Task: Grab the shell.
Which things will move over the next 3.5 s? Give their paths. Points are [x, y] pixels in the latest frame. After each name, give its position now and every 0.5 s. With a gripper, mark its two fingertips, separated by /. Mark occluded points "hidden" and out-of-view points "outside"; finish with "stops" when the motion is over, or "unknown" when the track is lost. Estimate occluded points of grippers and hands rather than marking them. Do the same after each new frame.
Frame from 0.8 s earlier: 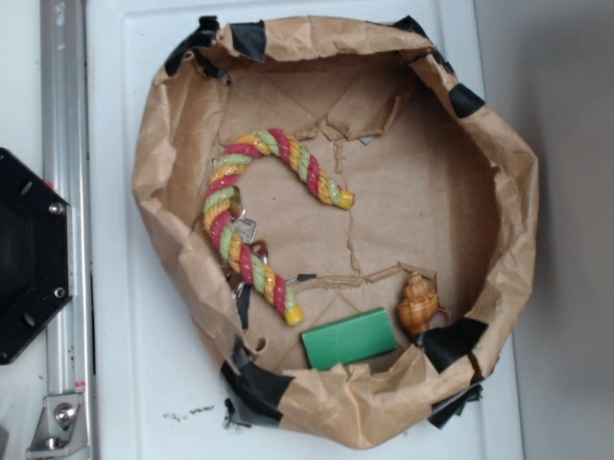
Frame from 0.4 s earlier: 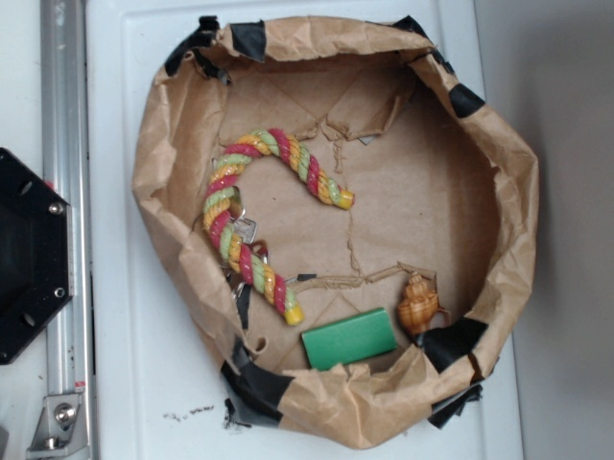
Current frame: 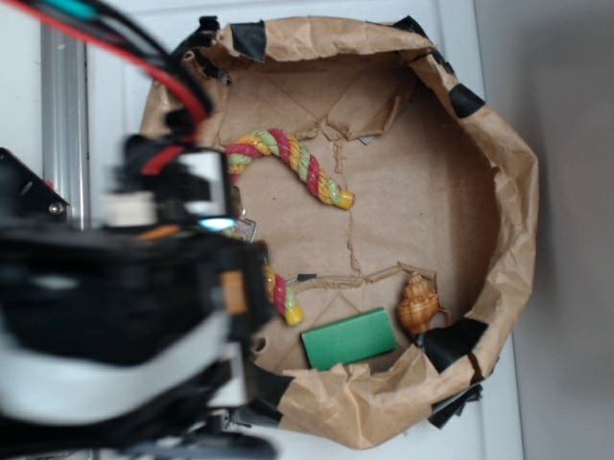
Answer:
green rectangular block: [349, 339] [349, 339] [349, 339] [349, 339] [353, 334] [345, 336] [337, 337] [330, 338]
black robot gripper: [197, 235]/[197, 326] [322, 188]/[317, 281] [361, 115]/[358, 203] [410, 227]/[400, 305] [434, 276]/[422, 333] [430, 244]/[420, 300] [425, 212]/[418, 266] [422, 187]/[416, 240]

